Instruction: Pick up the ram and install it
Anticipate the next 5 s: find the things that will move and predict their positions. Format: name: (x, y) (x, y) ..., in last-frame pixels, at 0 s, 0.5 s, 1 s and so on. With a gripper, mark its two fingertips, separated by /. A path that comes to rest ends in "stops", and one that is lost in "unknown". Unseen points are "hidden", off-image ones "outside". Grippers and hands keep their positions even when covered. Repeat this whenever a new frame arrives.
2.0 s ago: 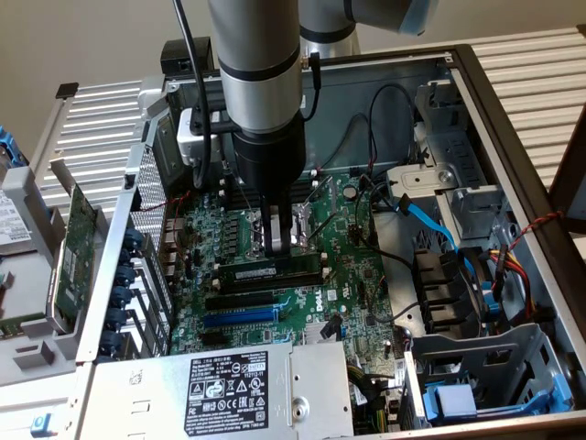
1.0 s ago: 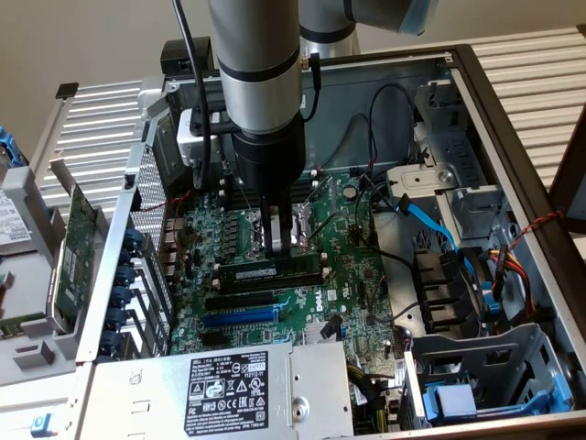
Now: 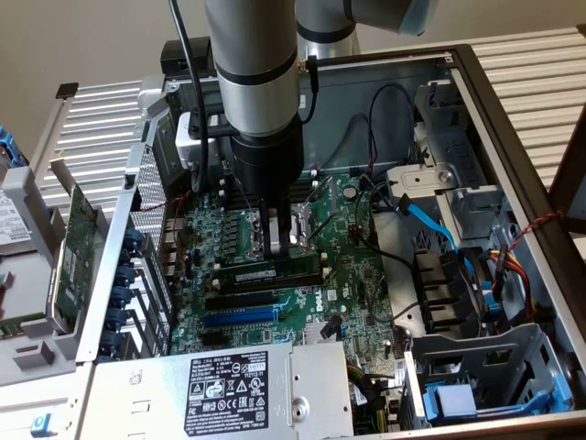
black robot gripper: (281, 275)/(280, 270) (281, 275)/(280, 271) (281, 276)/(280, 271) (281, 277)/(280, 271) (280, 278)/(279, 270) (278, 277)/(277, 267) (276, 275)/(275, 264) stops

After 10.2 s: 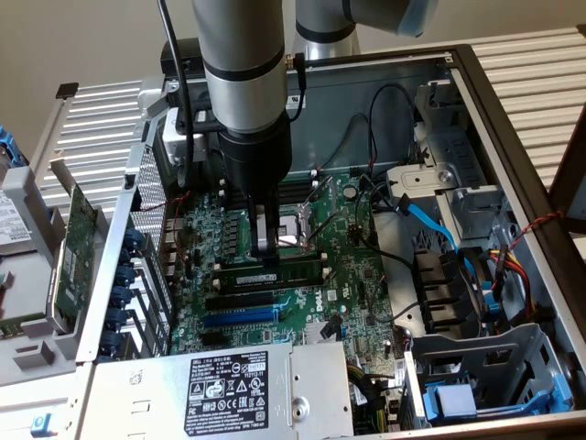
black robot gripper: (270, 268)/(269, 263) (270, 268)/(269, 264) (270, 269)/(269, 264) (270, 269)/(269, 264) (271, 269)/(270, 265) (271, 268)/(270, 264) (270, 265)/(270, 260) (270, 261)/(269, 256) (270, 257)/(269, 253) stops

